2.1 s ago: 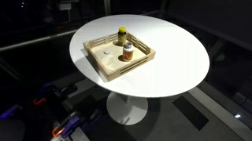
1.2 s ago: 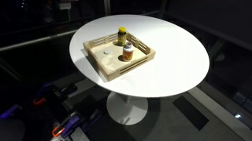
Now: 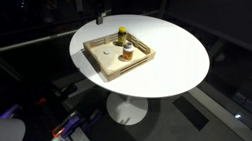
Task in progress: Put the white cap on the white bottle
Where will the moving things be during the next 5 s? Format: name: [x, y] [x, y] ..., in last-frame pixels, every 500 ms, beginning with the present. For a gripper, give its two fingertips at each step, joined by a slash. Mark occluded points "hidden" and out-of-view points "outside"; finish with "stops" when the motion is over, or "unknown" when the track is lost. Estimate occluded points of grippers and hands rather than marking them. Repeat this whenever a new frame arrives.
white cap: [107, 52] [107, 52] [107, 52] [107, 52] [107, 52] [107, 52] [107, 52] [107, 52] [109, 50] [114, 44] [118, 41]
gripper: [98, 24]/[80, 12] [107, 30]/[91, 21] [111, 33]/[97, 25] [112, 32]/[97, 25] [113, 39]/[99, 32] [113, 47]/[101, 41] [113, 52]/[101, 46] [112, 55]/[102, 50] [111, 53]/[106, 51] [117, 46]/[111, 43] [123, 40]/[117, 37]

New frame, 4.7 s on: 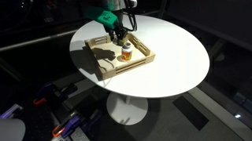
white cap: [115, 41] [119, 41] [123, 40] [126, 40] [127, 41] stops
gripper: [118, 44]/[113, 41] [124, 39]/[118, 36] [128, 41]/[121, 37] [130, 44]/[124, 40] stops

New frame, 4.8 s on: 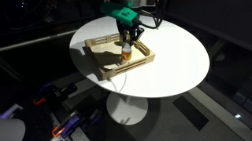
gripper: [131, 46]/[124, 42] [131, 46]/[124, 42] [130, 46]/[124, 42] [130, 46]/[124, 42] [130, 46]/[124, 43] [129, 52]/[118, 46] [131, 50]/[118, 42] [132, 43]/[118, 36] [128, 41]/[113, 34] [126, 42]/[112, 35] [124, 43]/[110, 36]

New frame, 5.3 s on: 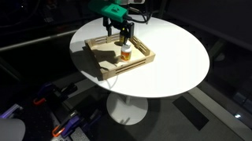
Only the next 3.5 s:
gripper: [124, 44]/[110, 37] [124, 45]/[110, 38] [124, 43]/[110, 36] [120, 38]/[106, 30] [116, 32]/[102, 23] [108, 17]/[94, 9] [107, 16]/[92, 8] [107, 16]/[92, 8]

